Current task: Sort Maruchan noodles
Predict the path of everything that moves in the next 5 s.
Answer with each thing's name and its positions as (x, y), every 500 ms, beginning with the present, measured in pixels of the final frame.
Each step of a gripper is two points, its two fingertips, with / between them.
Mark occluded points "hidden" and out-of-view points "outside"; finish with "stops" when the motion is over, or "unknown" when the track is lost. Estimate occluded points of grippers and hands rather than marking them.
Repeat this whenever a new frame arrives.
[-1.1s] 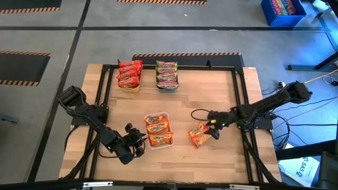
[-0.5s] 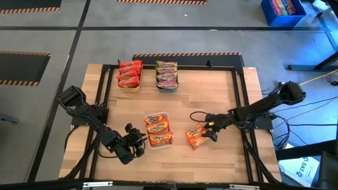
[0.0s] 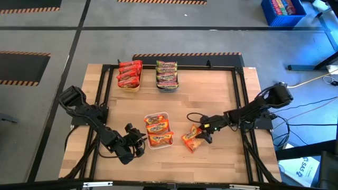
orange Maruchan noodle packet: (193, 138) (191, 139) (189, 139) (177, 139) (164, 138) (158, 138) (159, 140) (162, 144) stops
robot's right gripper: (196, 138)/(196, 132) (192, 138)/(192, 134) (191, 136)/(191, 136) (181, 146)/(181, 146) (165, 138)/(165, 137) (162, 133)/(163, 132) (162, 142)/(162, 141) (170, 147)/(169, 139) (168, 140)/(168, 134) (170, 141)/(170, 141) (169, 141)/(169, 141)

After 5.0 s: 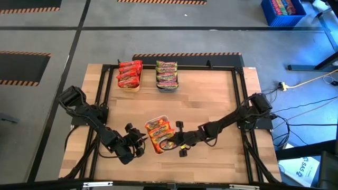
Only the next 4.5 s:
robot's right gripper: (169, 141)/(169, 141) (169, 139)/(169, 139) (182, 137)/(182, 137) (197, 131)/(197, 131) (207, 113)/(207, 113) (212, 111)/(212, 111) stops

